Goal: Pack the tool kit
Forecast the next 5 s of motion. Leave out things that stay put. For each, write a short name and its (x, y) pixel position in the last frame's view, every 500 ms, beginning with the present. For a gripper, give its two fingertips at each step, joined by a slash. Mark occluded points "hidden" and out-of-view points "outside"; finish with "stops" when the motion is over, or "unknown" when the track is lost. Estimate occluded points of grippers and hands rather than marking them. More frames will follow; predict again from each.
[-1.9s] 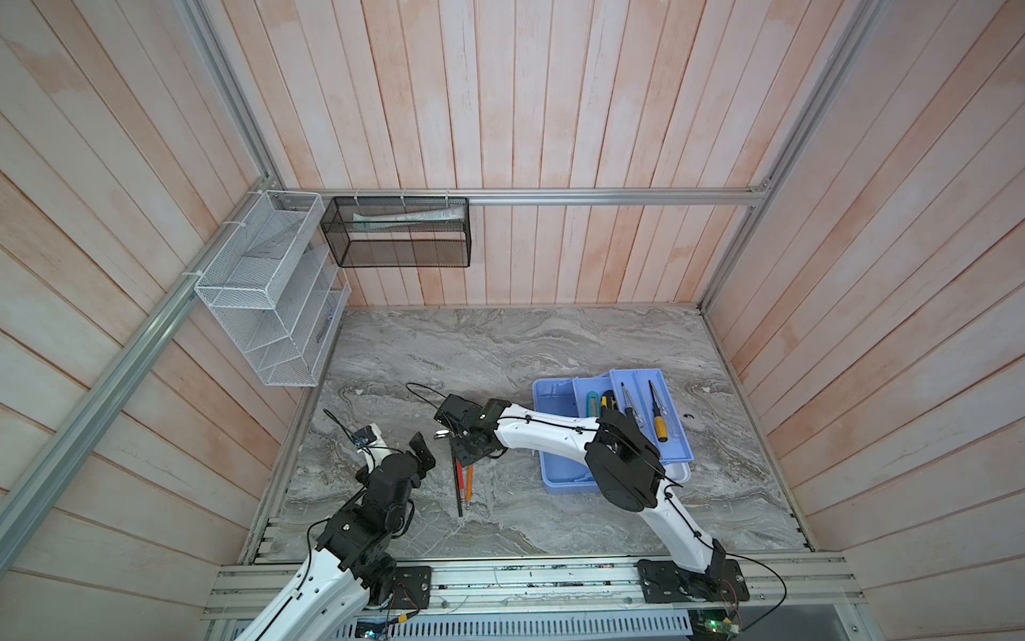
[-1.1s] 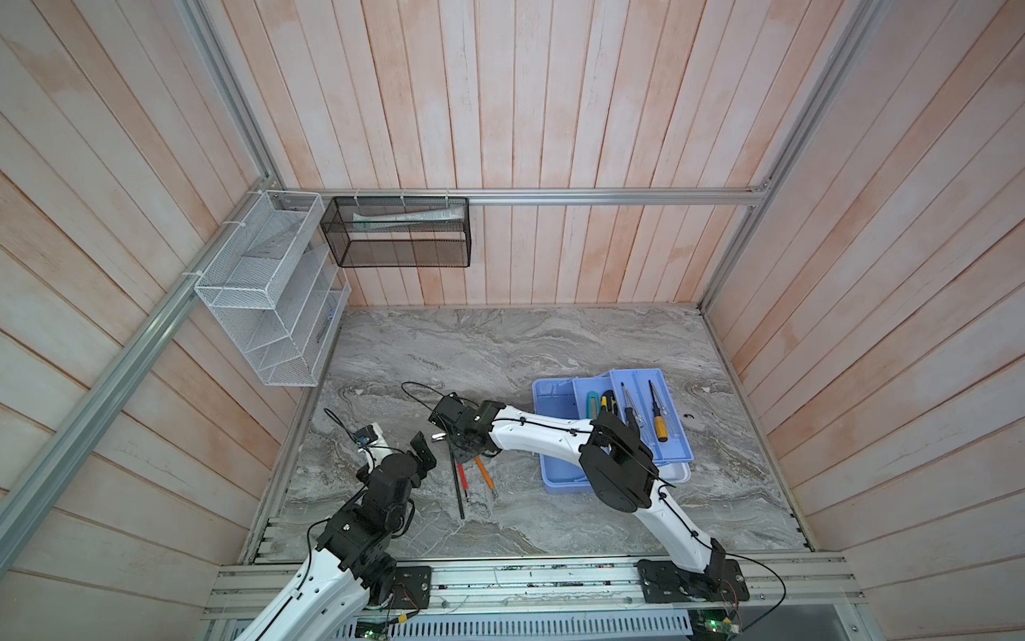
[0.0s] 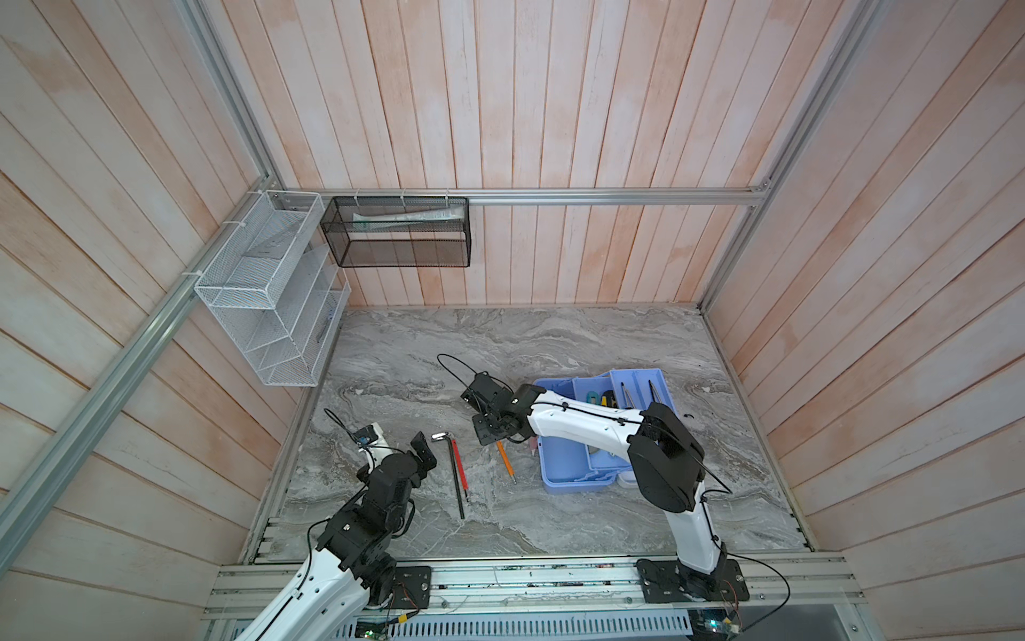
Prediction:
orange hex key: (501, 452) (511, 447) (550, 437) (564, 441) stops
robot's right gripper: (489, 427)/(490, 427) (498, 417)/(500, 417) (544, 401)/(545, 401) (561, 409)/(563, 409) (561, 414)/(563, 414) (559, 414)/(561, 414) (558, 415)/(563, 415) (533, 396)/(541, 395) (464, 430)/(471, 427) (452, 453)/(459, 448) (453, 460)/(459, 455)

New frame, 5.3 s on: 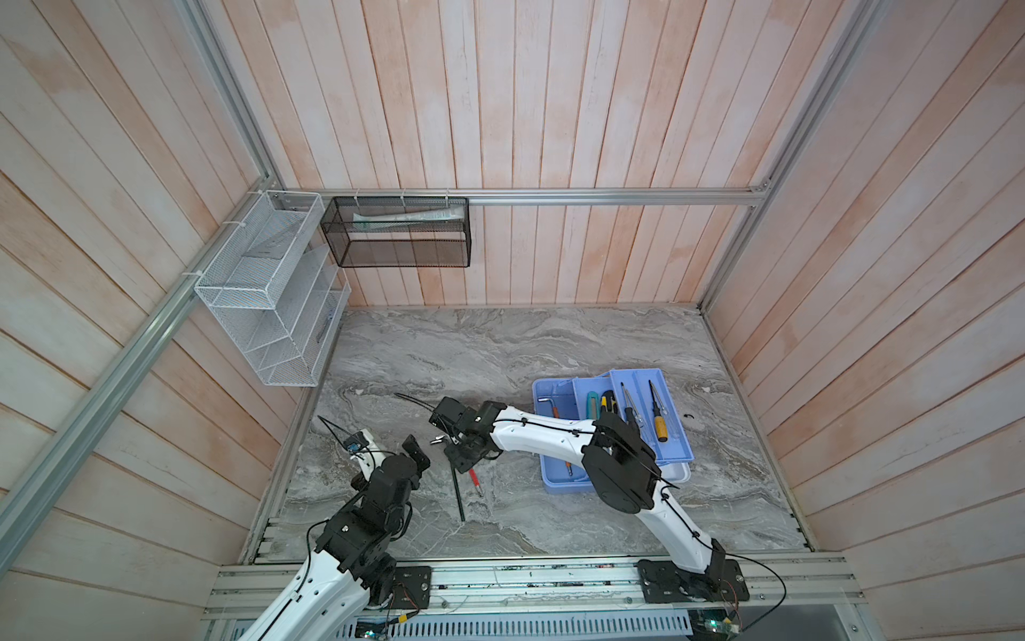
red hex key: (469, 466) (473, 463) (478, 455) (484, 437) (506, 425) (544, 430) (564, 442) (563, 443) (558, 441) stops
robot's right gripper: (460, 459)/(466, 454) (459, 456)/(465, 450) (464, 446)/(466, 445) (474, 426)/(475, 425) (490, 407)/(491, 406) (543, 411)/(545, 411) (562, 418)/(564, 418) (559, 421)/(560, 421) (553, 422)/(561, 422) (500, 412)/(511, 410) (446, 463)/(457, 458)

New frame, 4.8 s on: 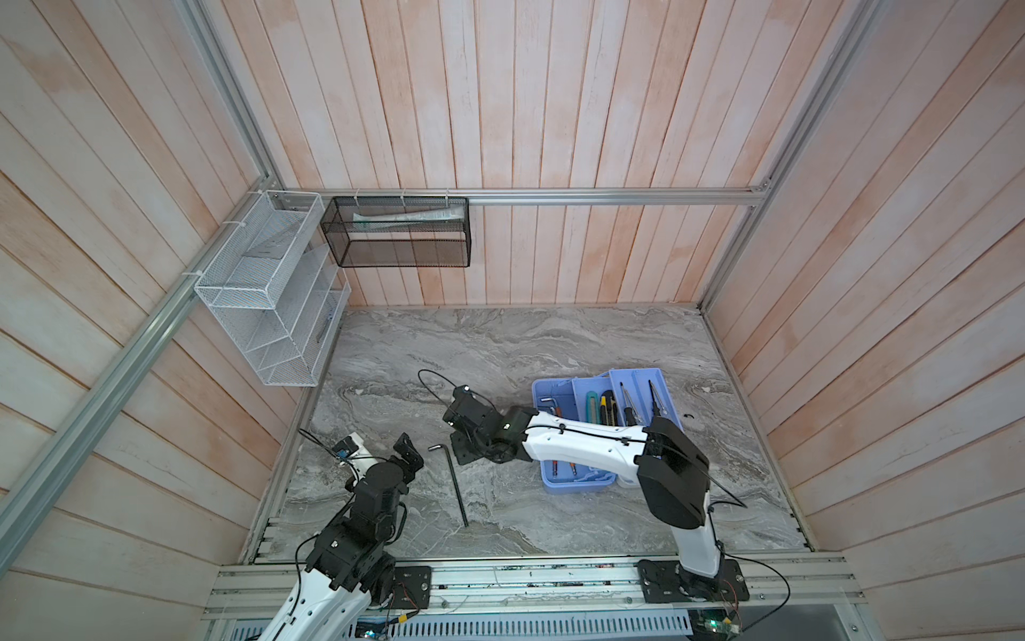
black hex key: (453, 482) (458, 480) (473, 472) (488, 464) (500, 447) (525, 425) (560, 414) (567, 432) stops
robot's left gripper: (371, 461)/(406, 436) (371, 462)/(405, 437) (370, 464)/(405, 440) (376, 464)/(412, 441) (382, 462)/(420, 441) (391, 452)/(429, 435) (413, 423)/(451, 413) (420, 416)/(458, 409) (426, 417)/(463, 410) stops
robot's right gripper: (457, 444)/(468, 440) (441, 475)/(452, 470) (449, 470)/(454, 467) (479, 453)/(479, 453) (491, 430)/(491, 430) (519, 407)/(520, 407) (560, 395)/(561, 395) (570, 407)/(571, 407) (564, 417)/(565, 417) stops

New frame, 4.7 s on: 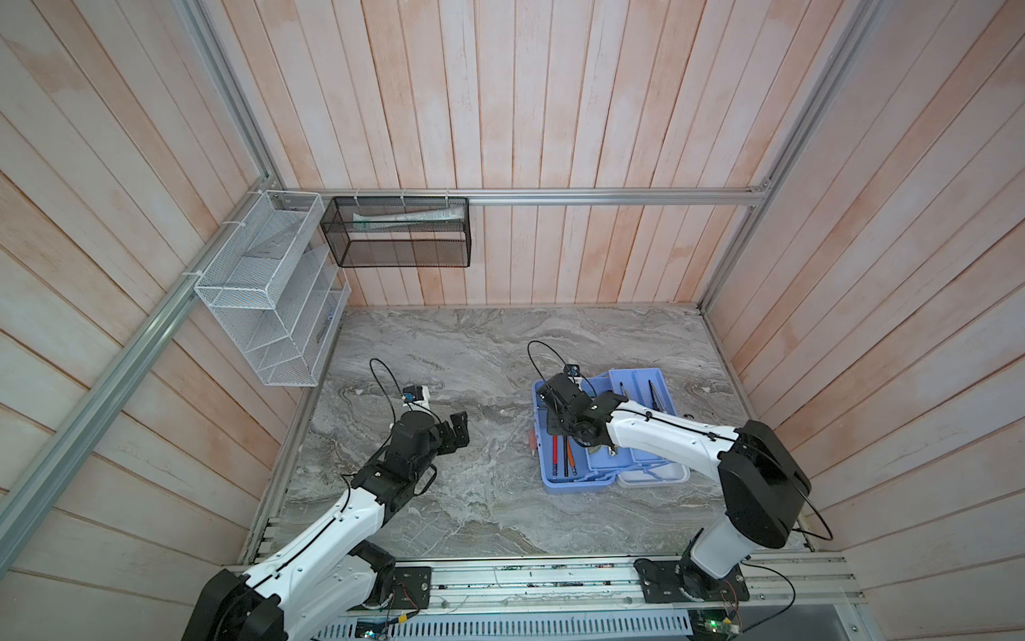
orange hex key: (562, 439) (562, 439) (562, 439) (562, 439) (562, 439) (552, 435) (540, 431) stops
red hex key: (554, 439) (554, 439) (554, 439) (554, 439) (554, 439) (542, 437) (528, 434) stops
black hex key: (562, 436) (561, 436) (561, 436) (561, 436) (561, 436) (549, 433) (535, 429) stops
blue toolbox with white lid: (610, 431) (610, 431) (610, 431) (610, 431) (610, 431) (597, 430) (581, 429) stops
robot's left gripper: (428, 422)/(465, 415) (430, 421)/(468, 415) (468, 411)/(505, 411) (503, 400)/(540, 403) (509, 411)/(545, 417) (497, 410)/(532, 413) (479, 392)/(515, 394) (470, 397)/(488, 397) (482, 404)/(483, 404) (487, 405)/(487, 405) (494, 409)/(494, 409)
robot's right gripper: (563, 416)/(563, 416) (556, 412)/(563, 412) (587, 376)/(602, 378) (669, 386)/(686, 393) (667, 399)/(685, 407) (684, 402)/(702, 411) (679, 400)/(690, 406) (687, 417)/(688, 418) (682, 426)/(683, 426) (669, 431)/(669, 431) (652, 428)/(653, 428)

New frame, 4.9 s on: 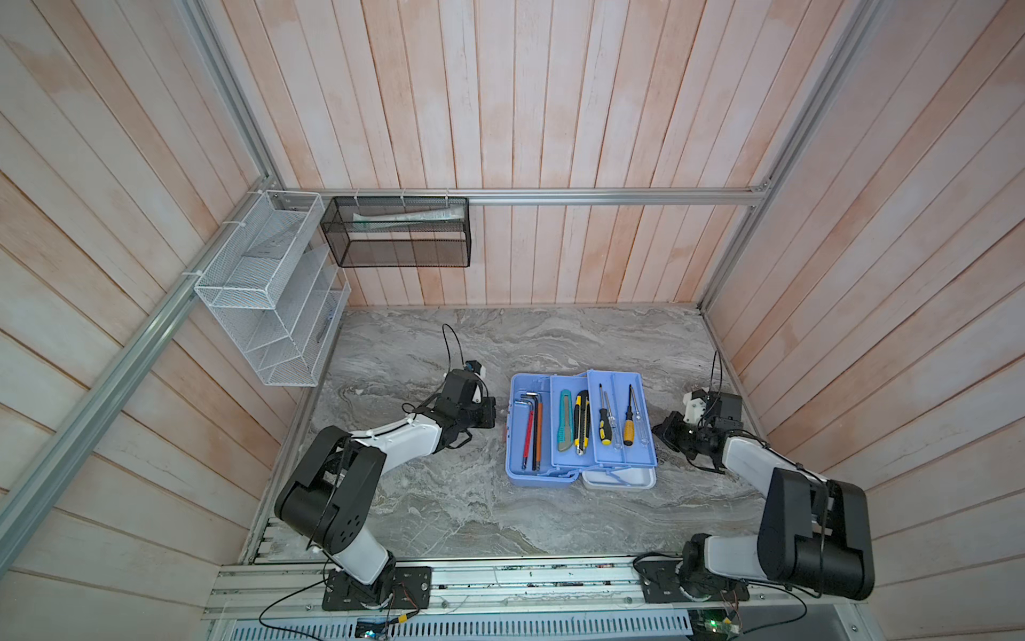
robot's right gripper: (653, 429)/(654, 429) (642, 425)/(643, 425) (638, 419)/(639, 419) (639, 410)/(639, 410) (643, 410)/(644, 411) (650, 422)/(651, 422) (634, 425)/(635, 425) (634, 417)/(634, 418) (635, 409)/(635, 409) (657, 413)/(658, 413) (637, 426)/(637, 427)

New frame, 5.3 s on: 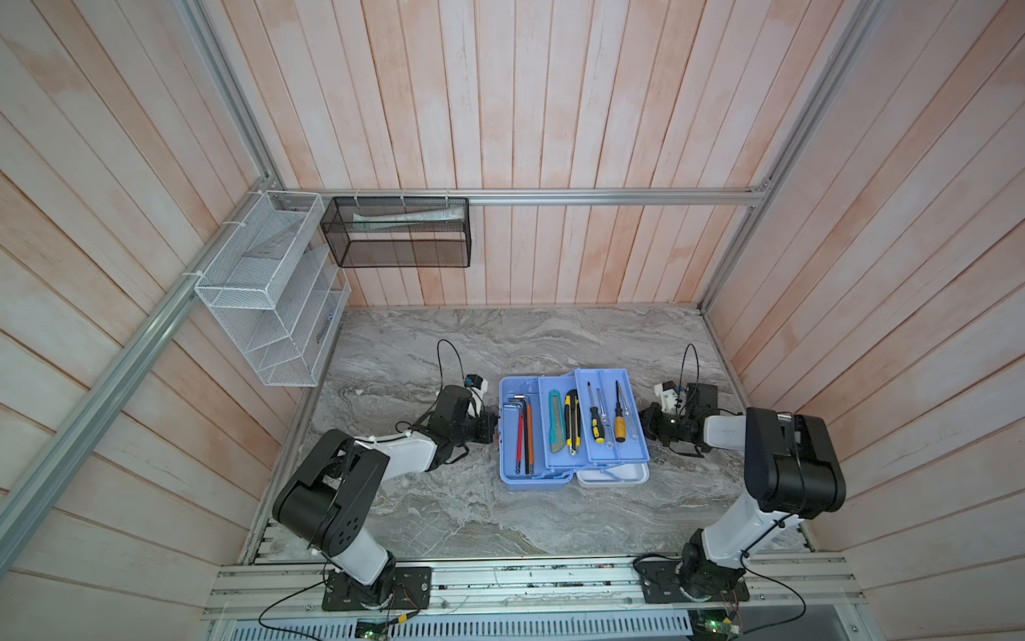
blue toolbox with white lid: (572, 429) (569, 429) (569, 429) (567, 428) (565, 425) (554, 423) (541, 426) (530, 433) (530, 433) (530, 433) (539, 433)
robot's left gripper: (498, 420)/(498, 420) (498, 421)/(498, 421) (497, 421)/(498, 421) (497, 421)/(498, 421) (497, 421)/(497, 421) (495, 428)/(495, 428) (492, 426)/(492, 426) (478, 425)/(479, 425) (469, 417)/(492, 417) (488, 421)/(514, 424) (500, 433)/(524, 438)
robot's right gripper: (625, 420)/(626, 420) (624, 414)/(625, 415) (630, 406)/(630, 406) (629, 398)/(629, 399) (614, 384)/(614, 384) (580, 378)/(580, 379) (538, 373)/(538, 373) (517, 361)/(517, 361) (573, 399)/(586, 399) (584, 413)/(600, 413) (581, 413)/(598, 413)

